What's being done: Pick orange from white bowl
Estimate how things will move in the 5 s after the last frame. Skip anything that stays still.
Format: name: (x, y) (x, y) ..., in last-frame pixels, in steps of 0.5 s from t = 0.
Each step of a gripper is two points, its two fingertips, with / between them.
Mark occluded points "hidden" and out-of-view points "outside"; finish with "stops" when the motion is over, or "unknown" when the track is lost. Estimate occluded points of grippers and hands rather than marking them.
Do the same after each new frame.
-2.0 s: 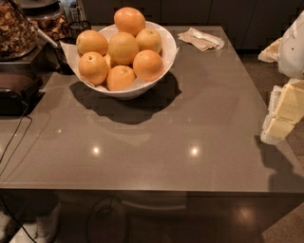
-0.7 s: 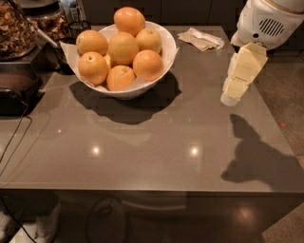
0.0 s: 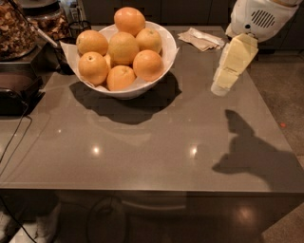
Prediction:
white gripper with yellow fingers: (218, 93)/(227, 35) (197, 77)/(209, 28) (177, 60)/(191, 20) (173, 57)/(187, 19) (161, 53)/(175, 17) (149, 50)/(161, 15) (141, 49)/(151, 16) (136, 49)/(145, 18) (133, 51)/(140, 20) (128, 52)/(133, 23) (124, 54)/(129, 25)

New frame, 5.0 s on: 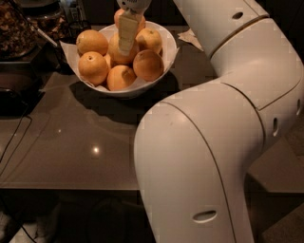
yellowish orange: (123, 48) (123, 48) (123, 48) (123, 48) (123, 48) (124, 48) (124, 48) (124, 48) (127, 41) (130, 35) (130, 33)
white gripper with yellow fingers: (124, 54)/(129, 25) (122, 55)/(126, 26) (120, 56)/(125, 28) (121, 58)/(125, 29) (120, 60)/(125, 31) (121, 63)/(126, 37) (122, 64)/(126, 40) (121, 63)/(126, 40) (125, 57)/(130, 33) (129, 52)/(134, 27) (127, 50)/(134, 26)

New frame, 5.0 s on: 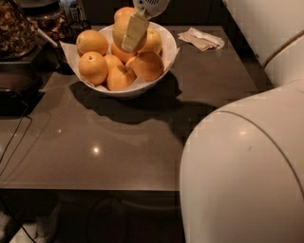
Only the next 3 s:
yellowish orange: (130, 33) (129, 32) (129, 32) (131, 33) (134, 36) (133, 42) (130, 47)
white gripper with yellow fingers: (127, 50)/(134, 26) (126, 50)/(133, 25) (125, 50)/(133, 25) (126, 51)/(135, 25) (128, 56)/(138, 28) (124, 63)/(136, 33) (119, 70)/(133, 38)

